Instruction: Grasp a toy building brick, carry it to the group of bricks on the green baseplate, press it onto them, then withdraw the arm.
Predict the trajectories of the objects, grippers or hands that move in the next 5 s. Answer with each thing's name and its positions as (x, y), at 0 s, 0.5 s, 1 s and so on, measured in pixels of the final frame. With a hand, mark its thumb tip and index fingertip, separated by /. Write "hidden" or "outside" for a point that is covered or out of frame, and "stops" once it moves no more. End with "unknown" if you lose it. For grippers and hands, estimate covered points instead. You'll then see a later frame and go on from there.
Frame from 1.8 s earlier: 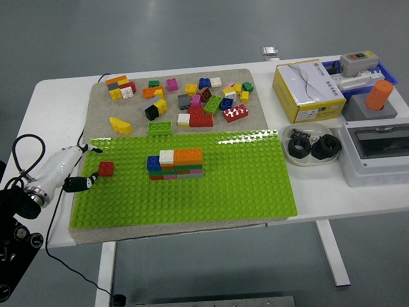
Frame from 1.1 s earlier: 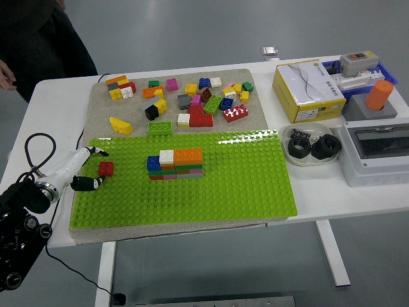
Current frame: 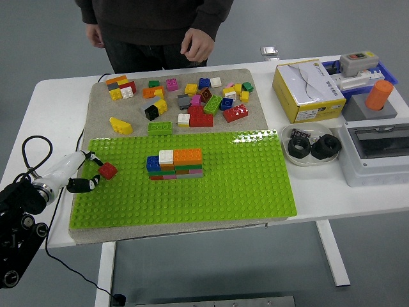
white and black robot hand: (99, 176)/(103, 165) (97, 179)/(99, 155) (101, 178)/(100, 149) (113, 173)/(99, 147) (122, 167)/(100, 153) (120, 170)/(100, 157) (118, 179)/(100, 162) (113, 179)/(99, 162) (96, 177)/(98, 156) (102, 177)/(106, 154) (105, 178)/(111, 155)
human hand on the left: (102, 42)/(102, 47) (113, 46)/(114, 51) (117, 48)/(117, 53) (115, 49)/(116, 53) (113, 38)/(114, 43) (112, 31)/(114, 36) (112, 27)/(114, 31) (111, 36)/(112, 42) (113, 55)/(113, 61) (112, 57)/(113, 63) (112, 58)/(113, 64)
human hand on the right: (182, 52)/(187, 57) (189, 57)/(194, 61) (201, 63)/(206, 67) (201, 65)/(205, 69) (139, 114)/(144, 122) (106, 151)/(118, 163) (107, 159)/(109, 177) (140, 93)/(143, 98) (235, 44)/(240, 44) (226, 50)/(229, 53) (220, 54)/(222, 58)

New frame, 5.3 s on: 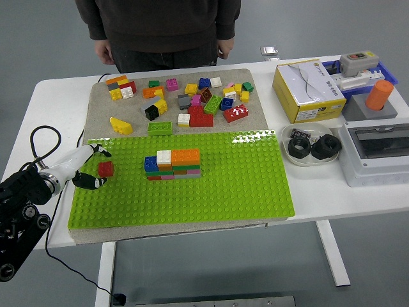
small red square brick: (106, 169) (106, 170) (106, 169) (109, 164) (117, 157) (124, 154) (137, 152) (142, 159) (142, 161) (142, 158) (145, 156)
long lime green brick: (160, 129) (160, 129) (160, 129) (160, 129) (160, 129) (160, 129) (149, 122) hidden hidden hidden hidden
white and black robot hand: (105, 179)/(111, 156) (105, 178)/(107, 162) (105, 177)/(107, 162) (108, 173)/(110, 157) (116, 166)/(118, 150) (123, 162)/(124, 146) (136, 161)/(137, 144) (141, 167)/(142, 151) (141, 169)/(142, 153) (142, 167)/(142, 150) (144, 166)/(145, 148)
human hand on the left: (112, 58)/(113, 64) (114, 58)/(111, 64) (112, 64)/(110, 69) (110, 64)/(107, 69) (92, 50)/(88, 55) (48, 26)/(45, 33) (29, 17)/(29, 20) (31, 28)/(26, 40) (35, 27)/(34, 33) (32, 28)/(31, 34) (25, 28)/(24, 35)
human hand on the right: (220, 54)/(222, 58) (217, 40)/(219, 43) (214, 39)/(215, 43) (214, 47)/(216, 51) (190, 64)/(194, 68) (129, 95)/(136, 101) (132, 116)/(142, 119) (98, 141)/(109, 146) (85, 155)/(99, 149) (50, 131)/(62, 130) (5, 82)/(12, 81)

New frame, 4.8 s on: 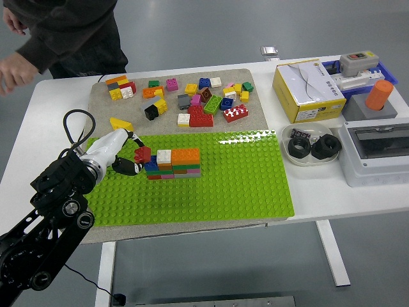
small red square brick: (142, 155) (148, 159) (149, 159) stops
white and black robot hand: (141, 164)/(143, 146) (147, 168)/(149, 150) (147, 168)/(149, 151) (148, 168)/(150, 151) (148, 170)/(150, 152) (148, 170)/(150, 152) (149, 169)/(150, 152) stops
human hand on the right: (1, 92)/(9, 91) (10, 67)/(17, 66) outside outside outside outside outside outside outside outside outside

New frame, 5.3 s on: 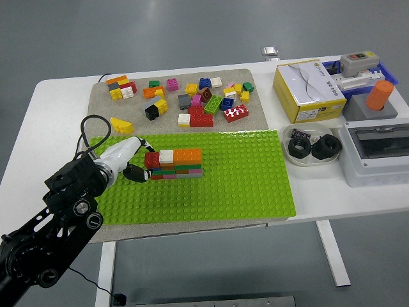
white and black robot hand: (151, 170)/(154, 152) (153, 171)/(157, 146) (153, 170)/(157, 145) (153, 169)/(157, 143) (150, 168)/(155, 141) (144, 161)/(149, 134) (154, 170)/(152, 149) (159, 173)/(154, 154) (160, 173)/(156, 155) (159, 173)/(155, 155) (150, 163)/(148, 146)

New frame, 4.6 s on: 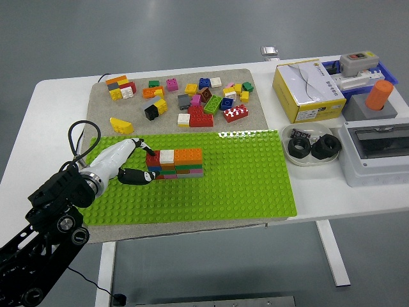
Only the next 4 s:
white and black robot hand: (158, 173)/(155, 155) (148, 160)/(146, 143) (112, 132)/(116, 122) (98, 126)/(103, 117) (88, 124)/(93, 115) (95, 129)/(100, 120) (97, 126)/(103, 120) (90, 125)/(98, 125) (85, 130)/(93, 129)

